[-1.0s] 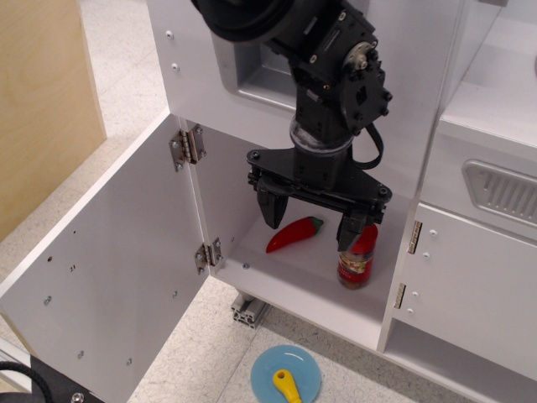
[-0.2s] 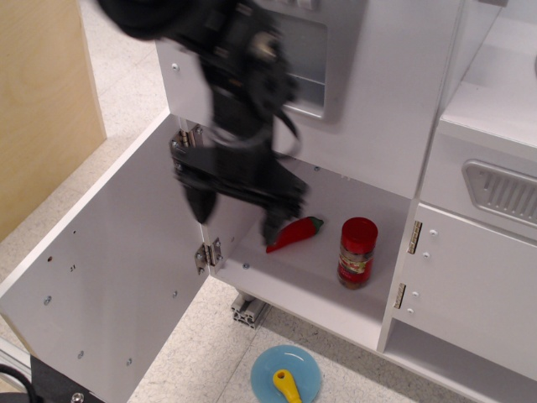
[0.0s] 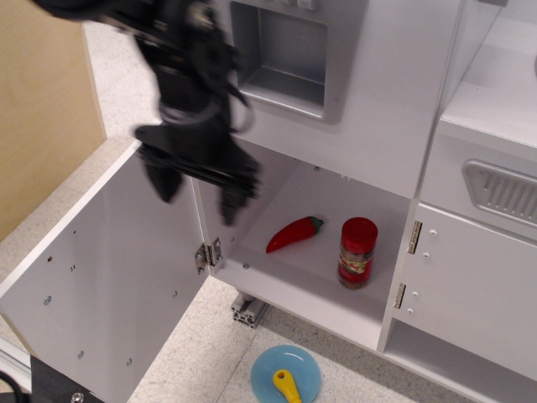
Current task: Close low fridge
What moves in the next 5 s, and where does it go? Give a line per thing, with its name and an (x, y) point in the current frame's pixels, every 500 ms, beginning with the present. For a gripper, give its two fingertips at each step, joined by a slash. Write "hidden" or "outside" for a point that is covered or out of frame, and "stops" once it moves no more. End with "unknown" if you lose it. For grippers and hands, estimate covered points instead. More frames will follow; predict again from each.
white lower fridge door: (117, 268) (117, 268) (117, 268) (124, 274) (177, 290) (239, 280) (254, 276) (256, 275) (266, 268) (282, 252) (290, 241)
black robot gripper: (167, 201)/(229, 225) (129, 187)/(186, 210) (91, 173)/(143, 195) (98, 185)/(159, 210) (143, 210)/(203, 227) (174, 192)/(237, 208) (155, 212)/(215, 234) (174, 257)/(229, 282) (215, 259)/(269, 279) (243, 252)/(298, 266) (258, 249)/(315, 259)

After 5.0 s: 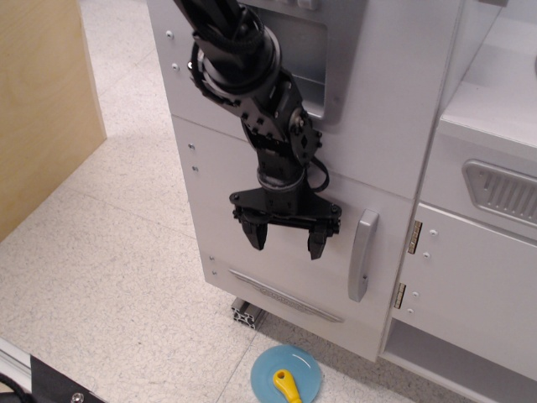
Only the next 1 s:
black robot gripper: (258, 249)/(315, 259) (237, 247)/(294, 261) (216, 245)/(274, 262)

